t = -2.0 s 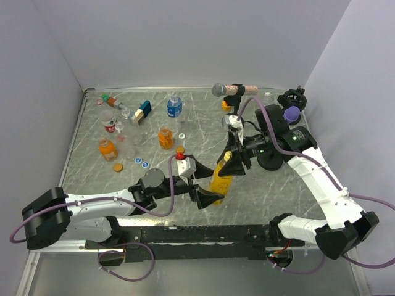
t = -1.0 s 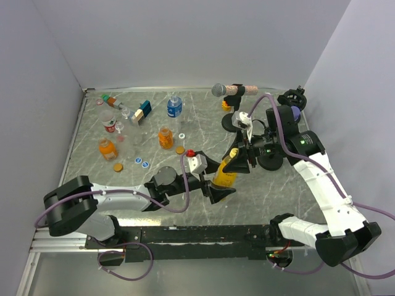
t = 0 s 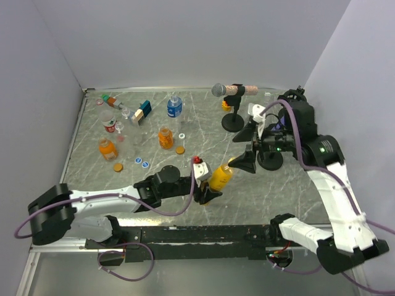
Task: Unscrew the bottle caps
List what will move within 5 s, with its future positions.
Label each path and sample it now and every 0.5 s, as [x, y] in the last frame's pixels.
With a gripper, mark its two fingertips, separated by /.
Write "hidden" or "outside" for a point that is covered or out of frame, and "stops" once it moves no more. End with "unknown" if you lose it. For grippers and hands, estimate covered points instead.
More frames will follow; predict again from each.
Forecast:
yellow juice bottle: [218, 181] [200, 186] [200, 186] [200, 189] [201, 191] [202, 190] [197, 185] [194, 182] [197, 182] stops
yellow bottle cap: [232, 162] [223, 169] [223, 170] [224, 174] [225, 178] [228, 177] [220, 171] [218, 167] [219, 165] stops
robot's left gripper: [217, 180]/[222, 193] [199, 182]/[204, 195] [198, 181]/[204, 194] [199, 181]/[204, 193] [201, 190]/[203, 203] [203, 190]/[203, 202] [197, 183]/[199, 195] [193, 179]/[197, 192] [193, 177]/[199, 189] stops
robot's right gripper: [228, 163]/[233, 140] [225, 167]/[230, 154] [221, 171]/[225, 162] [222, 171]/[223, 166] [226, 183]/[224, 175] [230, 182]/[227, 173] [233, 188]/[230, 160] [229, 178]/[233, 158] [220, 167]/[225, 162] [218, 166]/[222, 162] [218, 165]/[222, 162]

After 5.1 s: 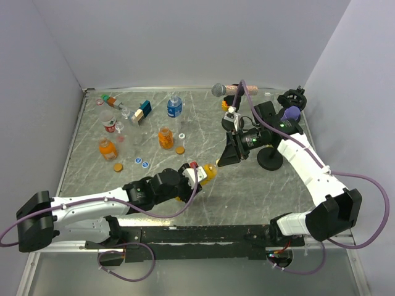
yellow juice bottle: [198, 181] [195, 185] [194, 189] [193, 185] [194, 184] [194, 183] [195, 182] [195, 181] [195, 183] [194, 191] [194, 189]
yellow bottle cap: [220, 163] [217, 169] [215, 175] [214, 169] [215, 167] [216, 166] [216, 164] [217, 163] [217, 167] [217, 177] [216, 175]
robot's left gripper: [194, 176]/[201, 188] [195, 180]/[200, 193] [195, 188]/[197, 201] [193, 182]/[196, 195] [192, 179]/[197, 191] [193, 176]/[199, 188] [193, 176]/[199, 188] [193, 176]/[199, 188] [195, 179]/[200, 192] [195, 190]/[197, 203] [193, 185]/[196, 198]
robot's right gripper: [218, 164]/[221, 162] [218, 171]/[219, 166] [217, 180]/[214, 172] [216, 177]/[212, 154] [217, 160]/[225, 155] [213, 165]/[220, 163] [214, 165]/[220, 163] [215, 164]/[219, 163] [216, 170]/[217, 165] [219, 184]/[216, 176] [223, 181]/[221, 155]

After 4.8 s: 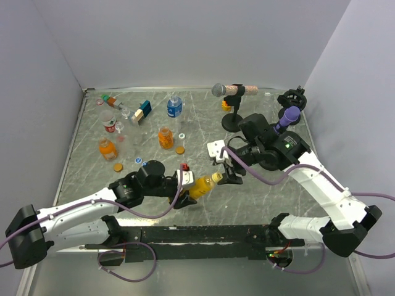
yellow bottle cap: [217, 177] [216, 172] [216, 168] [219, 168] [218, 167] [218, 168] [217, 170] [217, 171] [218, 169] [220, 167] [219, 171]
robot's left gripper: [195, 188]/[197, 201] [192, 182]/[196, 195] [192, 180]/[197, 192] [193, 179]/[199, 191] [193, 178]/[199, 191] [194, 188]/[197, 202] [194, 186]/[197, 200] [192, 182]/[197, 195] [196, 179]/[201, 191] [196, 179]/[201, 191] [196, 183]/[199, 197]
robot's right gripper: [218, 183]/[213, 165] [228, 173]/[233, 150] [219, 167]/[225, 161] [218, 167]/[221, 163] [218, 167]/[219, 164] [220, 182]/[218, 175] [219, 183]/[216, 164] [220, 168]/[228, 155] [218, 168]/[224, 163] [219, 168]/[222, 165] [220, 178]/[217, 170]

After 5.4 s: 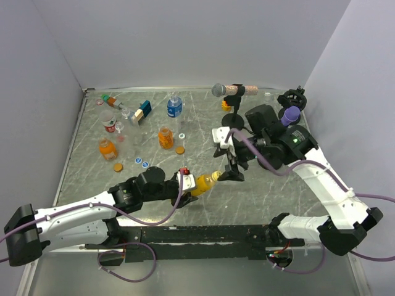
robot's right gripper: [218, 179]/[214, 156] [219, 170]/[228, 157] [217, 169]/[223, 163] [219, 169]/[222, 165] [220, 179]/[218, 170] [217, 178]/[215, 152] [223, 169]/[230, 156] [221, 173]/[225, 168] [222, 173]/[224, 168] [223, 182]/[220, 173] [222, 184]/[217, 170]

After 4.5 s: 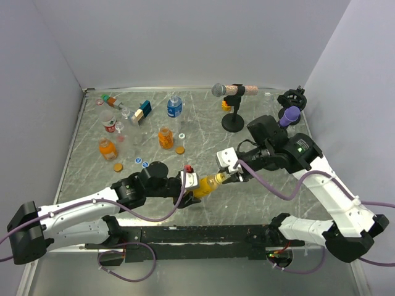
yellow bottle cap: [220, 178] [218, 175] [216, 172] [217, 170] [218, 170] [217, 172] [216, 175] [216, 172] [218, 169] stops
robot's right gripper: [222, 181]/[219, 173] [222, 185]/[217, 169] [220, 178]/[225, 158] [217, 172]/[225, 164] [218, 169]/[222, 166] [220, 181]/[217, 173] [218, 182]/[214, 167] [221, 176]/[226, 162] [218, 172]/[224, 166] [220, 171]/[222, 167] [221, 180]/[219, 172]

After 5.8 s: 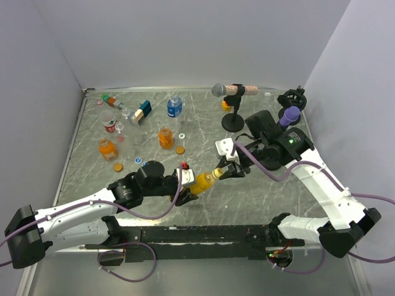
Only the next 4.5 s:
yellow bottle cap: [218, 173] [218, 174] [217, 175] [217, 170] [218, 167] [217, 167] [216, 175] [214, 174] [218, 169] [225, 163]
robot's right gripper: [220, 177]/[217, 169] [219, 181]/[216, 172] [220, 179]/[217, 156] [219, 175]/[227, 165] [217, 171]/[223, 166] [218, 169]/[221, 166] [218, 176]/[217, 169] [217, 177]/[213, 169] [217, 178]/[214, 169] [226, 173]/[224, 164]

